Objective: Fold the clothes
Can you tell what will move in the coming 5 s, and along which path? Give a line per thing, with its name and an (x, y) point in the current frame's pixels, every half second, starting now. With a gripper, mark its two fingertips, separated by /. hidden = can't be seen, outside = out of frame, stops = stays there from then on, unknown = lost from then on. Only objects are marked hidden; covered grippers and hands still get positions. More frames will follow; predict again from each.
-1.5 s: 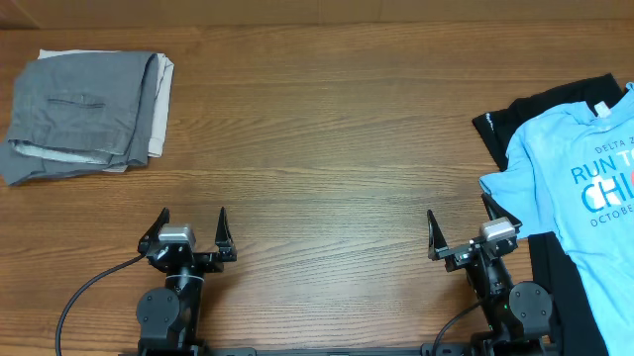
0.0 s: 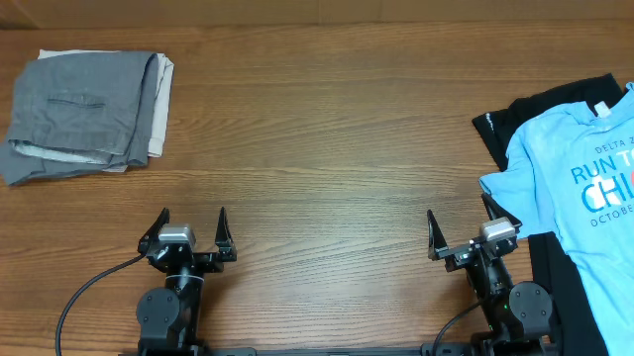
robot's right gripper: (430, 212)/(482, 195) (430, 212)/(482, 195) (430, 212)/(482, 195) (430, 212)/(482, 195) (430, 212)/(482, 195) (430, 212)/(482, 195) (421, 217)/(470, 198) (485, 217)/(548, 213) (438, 164)/(490, 170) (486, 175)/(509, 187) (486, 169)/(507, 183)

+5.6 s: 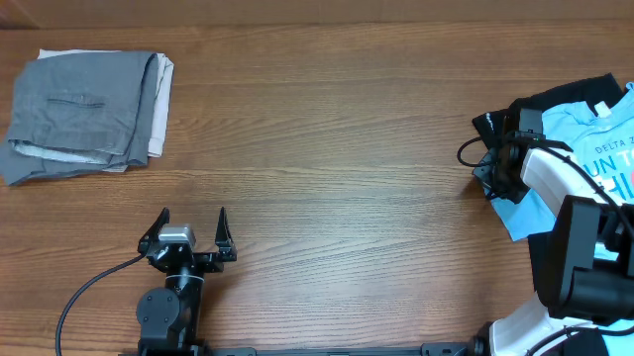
light blue printed T-shirt: (588, 194) (593, 193) (526, 193) (425, 198) (396, 198) stops
robot's left gripper: (169, 210)/(222, 209) (169, 210)/(222, 209) (169, 210)/(222, 209) (169, 210)/(222, 209) (169, 210)/(222, 209) (169, 210)/(222, 209) (169, 210)/(222, 209) (169, 210)/(222, 209) (169, 210)/(222, 209) (169, 210)/(222, 209) (181, 210)/(234, 217)
robot's right gripper: (491, 183)/(495, 185) (521, 139)/(521, 139) (405, 94)/(405, 94) (234, 165)/(236, 165) (230, 168)/(275, 162) (425, 137)/(479, 156) (513, 142)/(566, 173) stops

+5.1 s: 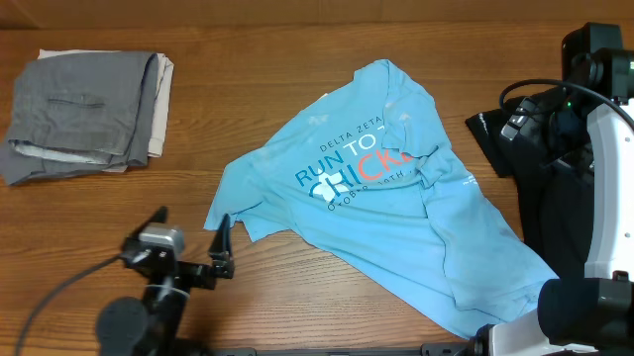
light blue printed T-shirt: (394, 198) (394, 198) (394, 198) (394, 198) (394, 198) (391, 198) (374, 198) (364, 199) (364, 199) (362, 199) (352, 198)
robot's left gripper: (167, 208)/(225, 215) (179, 184)/(217, 183) (202, 205)/(202, 205) (212, 217)/(212, 217) (215, 213)/(215, 213) (195, 209)/(195, 208) (166, 206)/(166, 206) (160, 138)/(168, 135) (247, 127)/(248, 127) (268, 117)/(268, 117) (278, 125)/(278, 125)

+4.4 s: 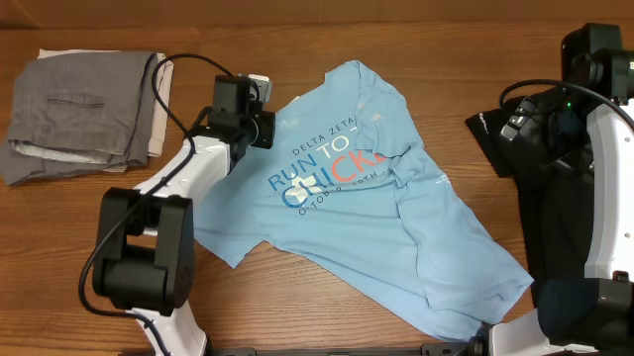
light blue printed T-shirt: (364, 199) (354, 198) (345, 197) (314, 192) stops
robot's left gripper: (263, 120)/(263, 120) (281, 127)/(281, 127) (241, 126)/(241, 126) (200, 132)/(203, 131) (150, 55)/(211, 41) (160, 76)/(217, 63) stops
robot's right gripper: (513, 143)/(566, 173) (513, 142)/(566, 173) (513, 143)/(566, 173) (513, 142)/(566, 173) (523, 115)/(576, 146) (530, 94)/(581, 126) (507, 113)/(507, 113) (484, 127)/(484, 127) (497, 143)/(497, 143) (481, 135)/(481, 135) (525, 145)/(528, 146)

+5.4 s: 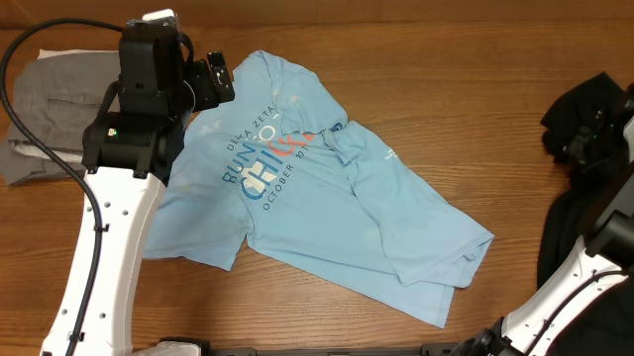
robot's right gripper: (573, 162)/(583, 168) (504, 54)/(524, 63) (320, 96)/(341, 93) (277, 139)/(294, 131) (276, 123)/(291, 116) (278, 130)/(294, 123) (278, 132)/(295, 124) (286, 129)/(290, 127) (293, 101)/(293, 101) (340, 66)/(340, 66) (372, 31)/(394, 29)

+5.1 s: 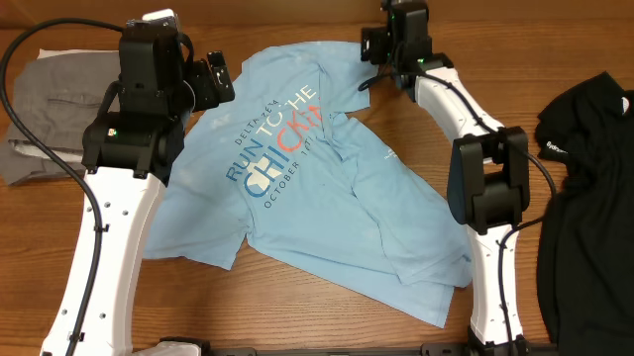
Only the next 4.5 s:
light blue printed T-shirt: (313, 184) (313, 184) (313, 184) (313, 184) (313, 184) (314, 183) (319, 181) (326, 177) stops
robot's right gripper: (367, 36)/(406, 33) (385, 62)/(386, 62) (348, 110)/(349, 110) (356, 107)/(356, 107) (364, 90)/(364, 90) (364, 102)/(364, 102) (411, 95)/(411, 95) (426, 50)/(463, 61) (520, 53)/(565, 80) (498, 53)/(537, 80)

